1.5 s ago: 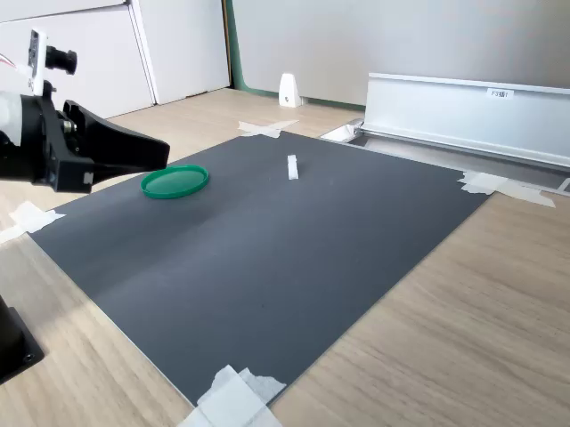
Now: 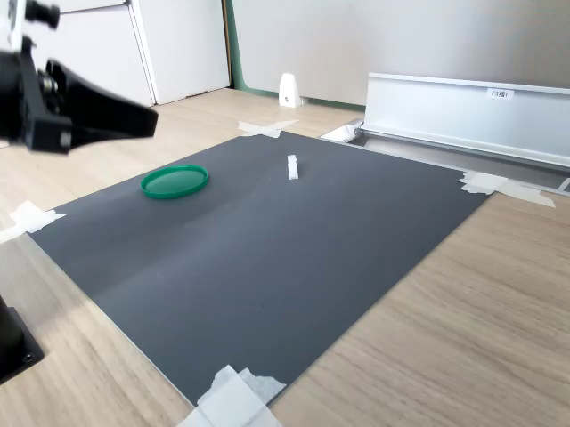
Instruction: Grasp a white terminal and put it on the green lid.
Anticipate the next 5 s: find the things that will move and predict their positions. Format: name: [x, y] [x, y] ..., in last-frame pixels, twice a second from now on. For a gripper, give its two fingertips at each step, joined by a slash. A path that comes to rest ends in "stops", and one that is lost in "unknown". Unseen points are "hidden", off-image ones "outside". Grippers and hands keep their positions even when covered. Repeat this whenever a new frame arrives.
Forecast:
white terminal: [292, 167] [292, 167] [292, 167] [292, 167] [292, 167] [292, 167] [292, 167] [281, 161] [254, 144] [227, 127] [202, 128]
black robot gripper: [154, 122]/[157, 125] [190, 83]/[193, 85] [263, 74]/[268, 74] [288, 94]/[300, 93] [271, 124]/[298, 123] [267, 149]/[305, 152] [274, 163]/[309, 169] [266, 160]/[297, 166] [242, 144]/[266, 149] [218, 128]/[235, 131] [194, 129]/[207, 131]

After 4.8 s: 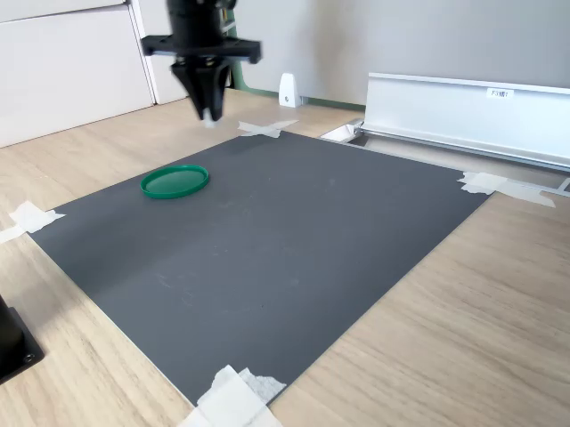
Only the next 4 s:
white terminal: [211, 117] [189, 144] [175, 160] [182, 167] [192, 177] stops
black robot gripper: [203, 118]/[216, 120] [179, 145]/[193, 147] [164, 161]/[179, 163] [160, 160]/[182, 163] [182, 140]/[208, 143] [270, 74]/[283, 74] [252, 46]/[258, 47] [176, 94]/[180, 98] [169, 87]/[173, 90]

